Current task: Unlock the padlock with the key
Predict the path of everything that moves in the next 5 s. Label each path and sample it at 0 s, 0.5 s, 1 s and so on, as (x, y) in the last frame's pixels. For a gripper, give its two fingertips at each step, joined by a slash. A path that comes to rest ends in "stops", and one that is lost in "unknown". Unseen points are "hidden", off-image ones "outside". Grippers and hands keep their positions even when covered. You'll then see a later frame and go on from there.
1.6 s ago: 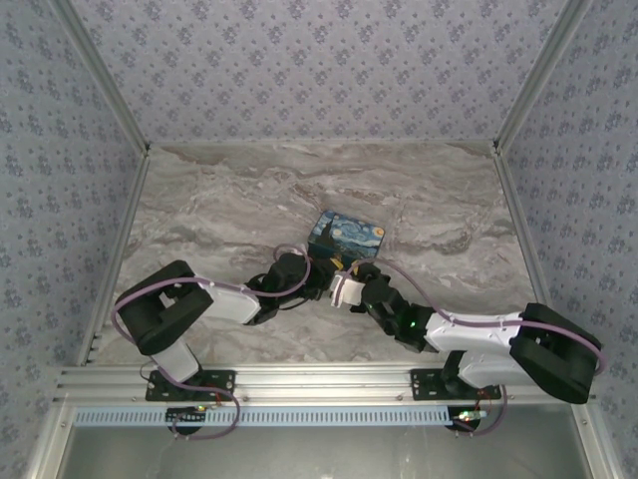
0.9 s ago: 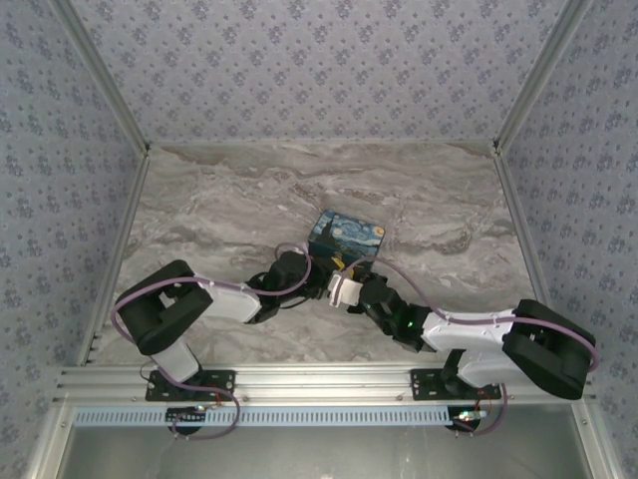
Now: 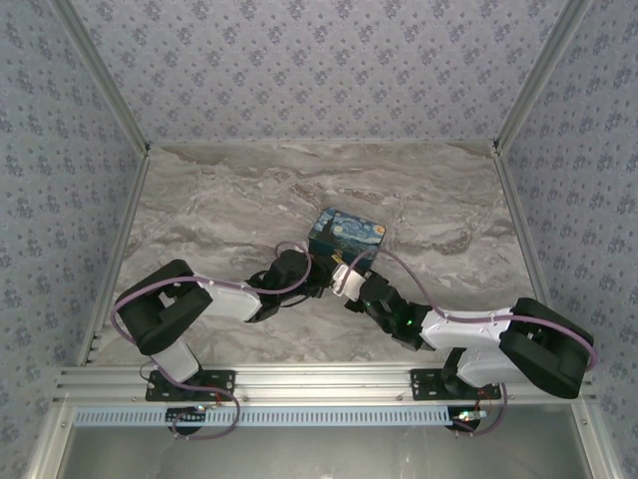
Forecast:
small blue padlock: hidden hidden (347, 265) (354, 267) (361, 269) (362, 269) (363, 270) (362, 271) (360, 271) (357, 272) (351, 275)
small silver key: hidden hidden (351, 270) (359, 273) (367, 276) (366, 278) (366, 280) (363, 281) (360, 281) (358, 282) (352, 283)
robot's left gripper: (340, 266)/(341, 265) (340, 264)/(341, 263) (345, 264)/(345, 263) (342, 269)/(345, 261) (311, 264)/(322, 246) (284, 247)/(305, 230) (300, 242)/(323, 228) (306, 247)/(329, 234) (302, 251)/(325, 238) (294, 257)/(316, 244) (289, 258)/(312, 244)
robot's right gripper: (347, 272)/(348, 272) (348, 270)/(349, 270) (353, 271)/(354, 271) (364, 276)/(364, 276) (370, 278)/(371, 278) (370, 277)/(370, 277) (368, 283)/(369, 283) (372, 276)/(382, 282) (368, 268)/(386, 276) (352, 262)/(370, 263) (340, 265)/(354, 265)

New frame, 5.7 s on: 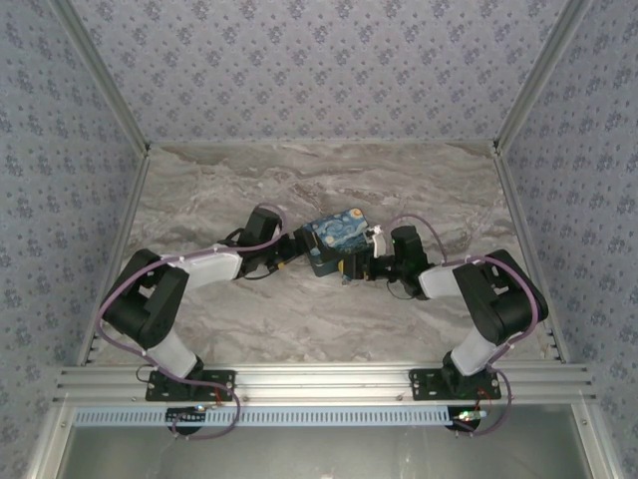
small silver key: (345, 283) (341, 285) (337, 286) (333, 285) (332, 284) (331, 284) (331, 285) (333, 285) (335, 285) (338, 282) (340, 278)
robot's left gripper: (289, 258)/(311, 244) (288, 258)/(311, 244) (287, 258)/(310, 244) (286, 259)/(309, 244) (285, 259)/(307, 244) (282, 261)/(304, 246) (281, 262)/(303, 247) (280, 262)/(302, 247) (278, 262)/(301, 247) stops

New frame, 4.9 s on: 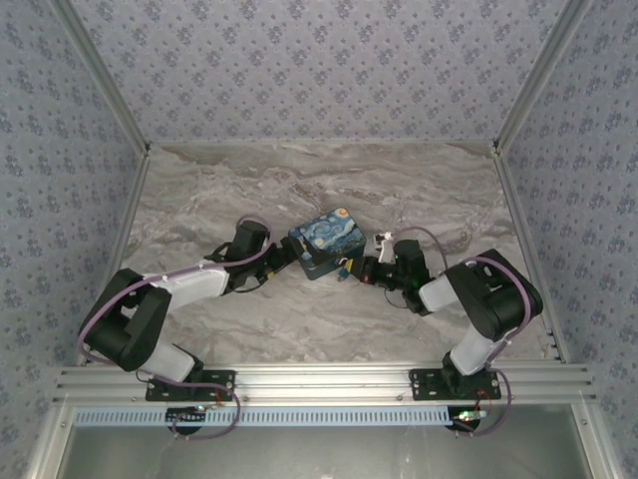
small blue padlock: (343, 271) (348, 264) (358, 270) (374, 287) (378, 300) (374, 310) (367, 312) stops
small silver key: (340, 279) (345, 272) (355, 278) (372, 296) (377, 310) (374, 320) (368, 322) stops
robot's left gripper: (278, 267)/(300, 251) (276, 267)/(298, 251) (271, 261)/(293, 244) (268, 251)/(291, 234) (243, 239)/(265, 222) (217, 255)/(244, 239) (214, 259)/(242, 243) stops
robot's right gripper: (348, 264)/(348, 264) (354, 258)/(354, 258) (364, 265)/(364, 265) (379, 283)/(380, 283) (384, 294)/(384, 294) (376, 303)/(376, 303) (368, 305)/(368, 305) (364, 304)/(365, 304) (361, 305)/(362, 305) (359, 304)/(363, 304) (368, 277)/(381, 276)

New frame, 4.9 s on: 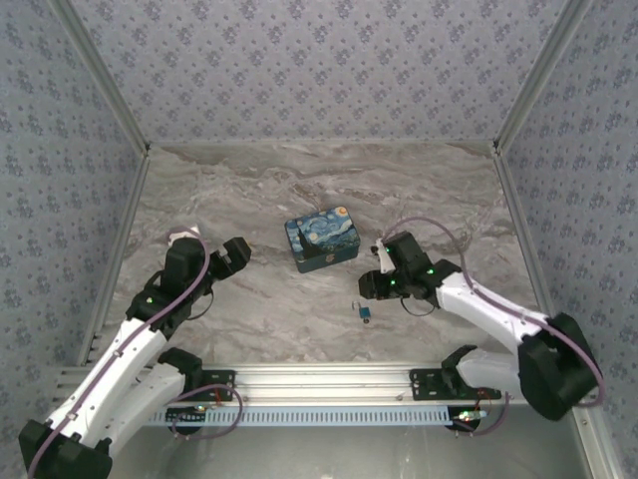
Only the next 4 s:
robot's left gripper: (213, 260)/(242, 244) (212, 262)/(241, 246) (210, 261)/(239, 245) (209, 262)/(239, 246) (199, 260)/(230, 243) (172, 254)/(210, 243) (166, 261)/(202, 252) (187, 241)/(221, 241) (179, 223)/(213, 220)
robot's right gripper: (361, 288)/(372, 287) (403, 249)/(429, 249) (433, 246)/(471, 254) (446, 247)/(481, 258) (424, 239)/(459, 240) (427, 223)/(461, 225) stops

